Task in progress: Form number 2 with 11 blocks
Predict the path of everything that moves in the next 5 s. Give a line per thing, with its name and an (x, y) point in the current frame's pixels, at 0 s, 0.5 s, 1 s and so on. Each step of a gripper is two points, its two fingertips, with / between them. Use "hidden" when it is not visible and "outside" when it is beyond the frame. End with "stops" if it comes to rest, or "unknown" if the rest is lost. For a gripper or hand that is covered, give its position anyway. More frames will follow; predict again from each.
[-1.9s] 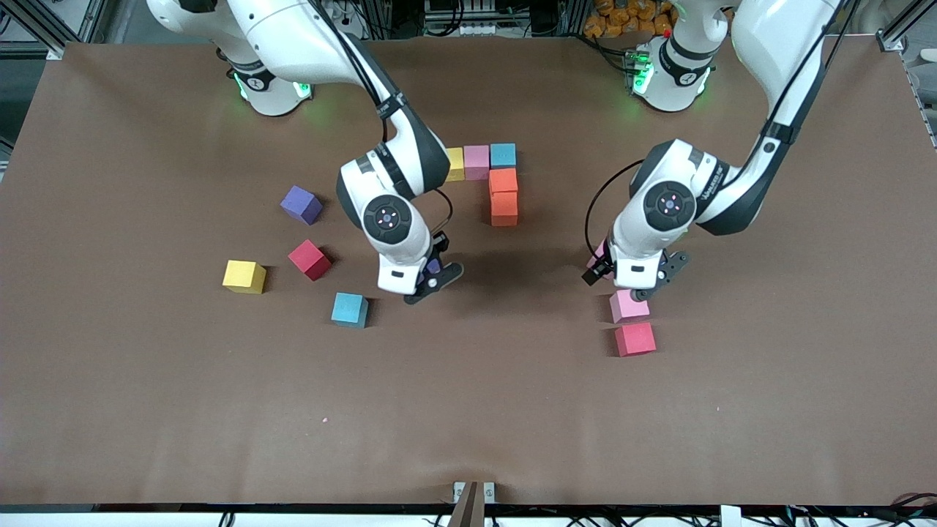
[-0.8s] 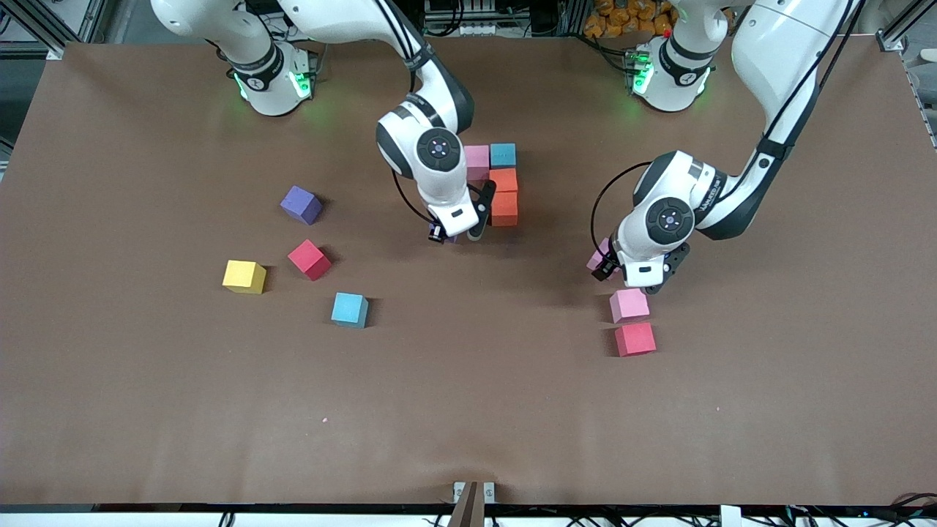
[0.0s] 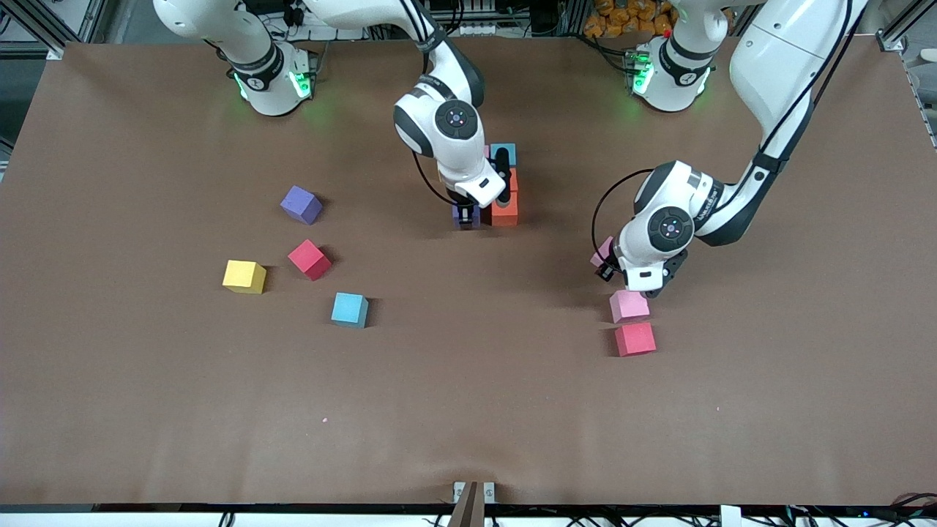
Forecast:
pink block: (606, 258) (594, 263) (582, 268) (572, 273) (571, 274) (571, 274) (567, 273) (563, 273) (543, 261) (506, 242) (468, 219)
robot's left gripper: (603, 270)/(619, 248) (604, 283)/(617, 264) (582, 284)/(594, 263) (571, 287)/(583, 265) (570, 286)/(582, 264) (570, 288)/(582, 267) (570, 289)/(582, 267) (568, 288)/(580, 267) (543, 274)/(554, 252) (503, 251)/(510, 228) (470, 228)/(472, 205)
robot's right gripper: (466, 223)/(466, 203) (469, 220)/(469, 200) (471, 222)/(470, 203) (473, 224)/(472, 205) (476, 225)/(475, 206) (479, 223)/(478, 202) (480, 228)/(479, 194) (472, 228)/(473, 192) (404, 283)/(418, 245) (323, 321)/(350, 287) (294, 325)/(332, 307)

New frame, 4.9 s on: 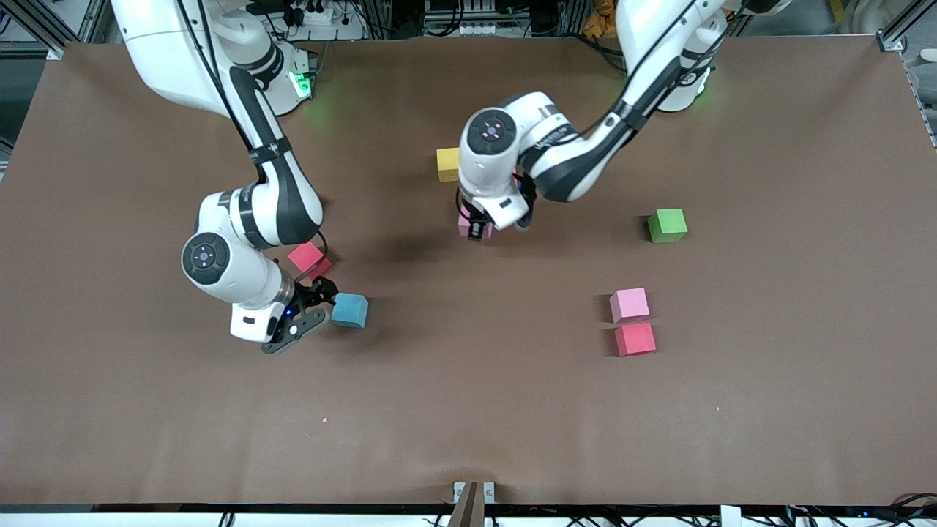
pink block: (474, 222) (447, 208) (437, 208) (438, 206) (445, 209) stops
light blue block: (350, 309) (350, 309) (350, 309) (350, 309) (350, 309) (350, 309) (353, 311) (356, 313) (366, 311) (378, 306) (393, 297)
robot's left gripper: (475, 233)/(479, 210) (449, 218)/(448, 195) (439, 220)/(436, 198) (439, 214)/(438, 193) (448, 219)/(447, 199) (450, 221)/(449, 201) (450, 221)/(449, 201) (451, 222)/(450, 202) (452, 224)/(451, 201) (455, 230)/(454, 196) (452, 227)/(451, 192)
robot's right gripper: (295, 326)/(331, 303) (310, 323)/(351, 316) (311, 320)/(350, 319) (324, 311)/(361, 318) (334, 307)/(372, 313) (333, 310)/(370, 315) (335, 311)/(369, 316) (344, 314)/(367, 317) (360, 310)/(383, 312) (363, 309)/(386, 310) (374, 302)/(396, 302)

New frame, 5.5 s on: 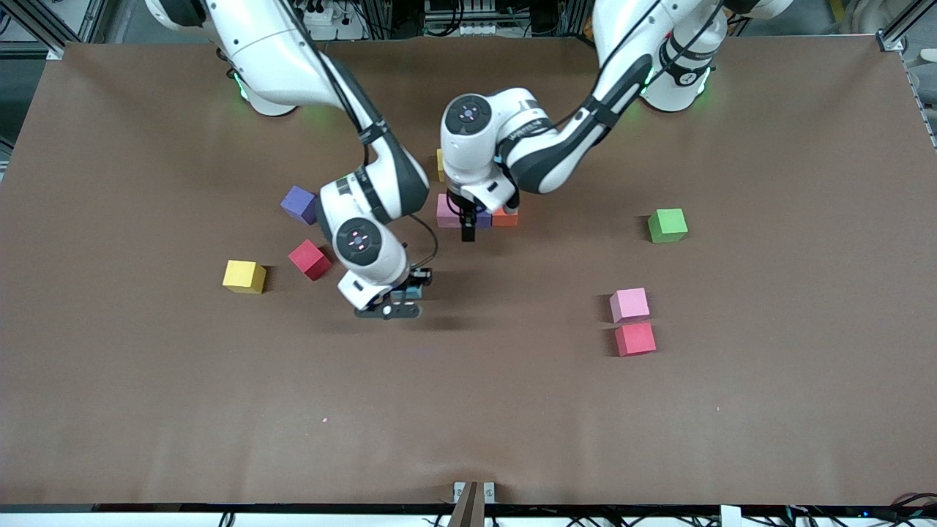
light blue block: (407, 288) (436, 263) (449, 246) (450, 241) stops
pink block: (630, 305) (630, 305) (630, 305) (630, 305) (630, 305) (630, 305) (630, 305) (630, 305) (619, 309) (593, 311) (560, 301)
robot's left gripper: (468, 238)/(467, 202) (505, 275)/(507, 237) (553, 309)/(561, 271) (584, 324)/(598, 287) (598, 324)/(627, 296) (611, 311)/(648, 296) (613, 309)/(651, 298) (615, 309)/(653, 299) (615, 310)/(639, 304) (580, 317)/(604, 313) (542, 316)/(565, 315)
robot's right gripper: (396, 284)/(418, 284) (430, 258)/(451, 258) (436, 246)/(458, 245) (439, 242)/(459, 240) (440, 241)/(461, 240) (436, 239)/(466, 237) (426, 238)/(464, 236) (370, 258)/(411, 259) (317, 274)/(357, 270) (306, 267)/(343, 255) (296, 270)/(330, 249)

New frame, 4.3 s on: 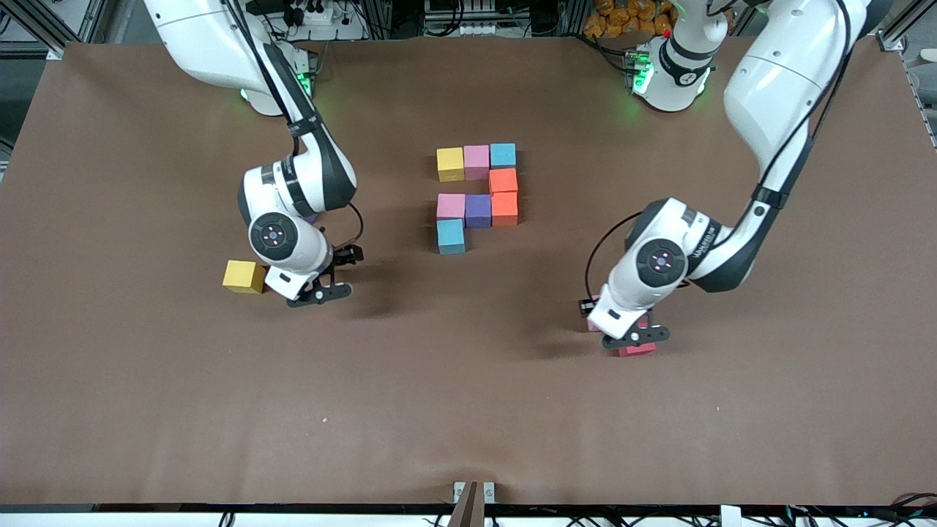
pink block: (605, 315) (571, 304) (538, 294) (503, 283) (474, 273) (459, 268) (459, 266) (460, 266) (458, 265) stops
crimson block: hidden hidden hidden (309, 259) (309, 259) (309, 263) (308, 274) (307, 281) (307, 284) (309, 285) (319, 286)
robot's left gripper: (591, 315)/(615, 311) (556, 317)/(580, 316) (517, 304)/(541, 304) (489, 283)/(513, 285) (464, 274)/(487, 275) (452, 267)/(474, 268) (446, 266)/(469, 265) (447, 267)/(469, 265) (442, 265)/(464, 262) (439, 264)/(463, 261) (427, 268)/(466, 264)
robot's right gripper: (312, 268)/(351, 260) (299, 268)/(333, 249) (292, 274)/(325, 250) (291, 271)/(321, 248) (289, 272)/(320, 249) (296, 269)/(315, 255) (297, 280)/(315, 266) (292, 286)/(311, 272) (291, 287)/(311, 273) (292, 288)/(311, 273) (299, 290)/(318, 274)

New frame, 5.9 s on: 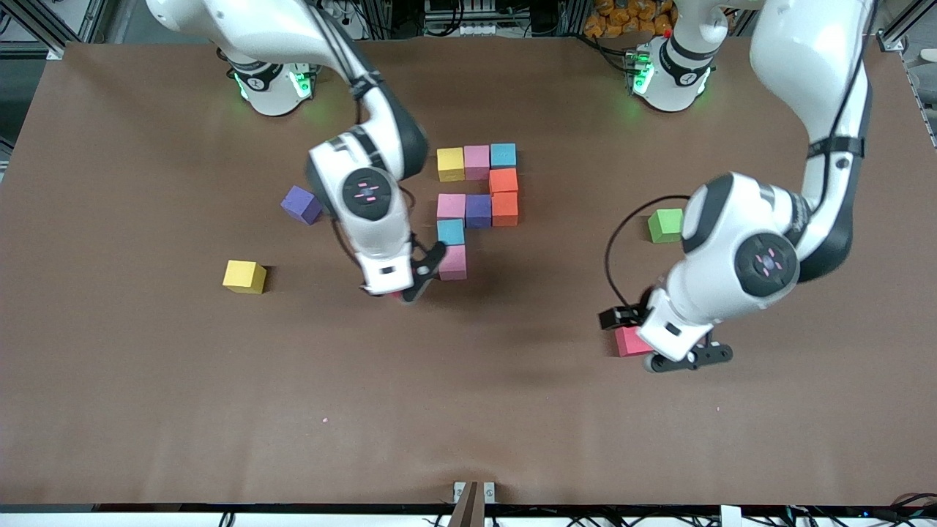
crimson block: (397, 283) (456, 268) (473, 262) stops
pinkish red block: (634, 340) (634, 340) (634, 340) (634, 340) (634, 340) (634, 340) (634, 340) (631, 337) (616, 326) (602, 315) (589, 302)
robot's left gripper: (607, 325)/(652, 318) (612, 329)/(654, 327) (621, 331)/(663, 329) (617, 333)/(658, 332) (617, 333)/(658, 334) (622, 337)/(662, 339) (619, 337)/(658, 338) (623, 342)/(648, 342) (611, 344)/(635, 337) (586, 333)/(602, 313) (580, 309)/(590, 286)
robot's right gripper: (387, 288)/(401, 268) (449, 271)/(458, 250) (472, 269)/(477, 247) (485, 267)/(487, 245) (485, 268)/(486, 246) (482, 270)/(483, 249) (480, 271)/(481, 250) (479, 273)/(480, 253) (479, 276)/(481, 250) (482, 280)/(485, 242) (452, 291)/(460, 251)

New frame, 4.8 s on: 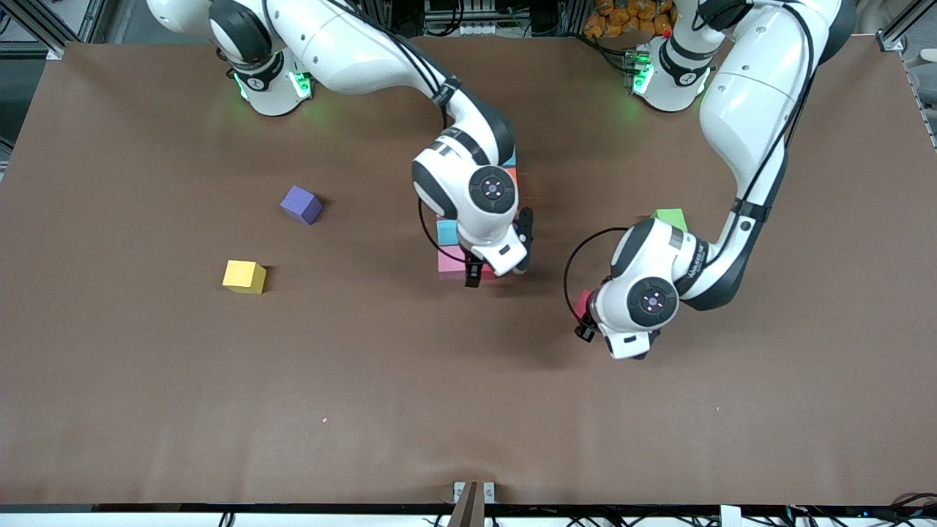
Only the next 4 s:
pinkish red block: (593, 309) (585, 293) (579, 294) (574, 295) (570, 296) (558, 292) (554, 291) (553, 292) (544, 291)
robot's left gripper: (582, 321)/(594, 299) (581, 304)/(585, 279) (575, 307)/(575, 282) (569, 307)/(569, 282) (568, 309)/(565, 284) (551, 301)/(548, 276) (550, 302)/(547, 278) (549, 304)/(545, 279) (543, 305)/(540, 280)
robot's right gripper: (470, 278)/(475, 239) (395, 326)/(412, 285) (283, 375)/(322, 343) (212, 373)/(256, 345) (158, 352)/(207, 329) (130, 309)/(181, 293) (109, 261)/(165, 247) (69, 236)/(128, 225) (34, 211)/(97, 207)

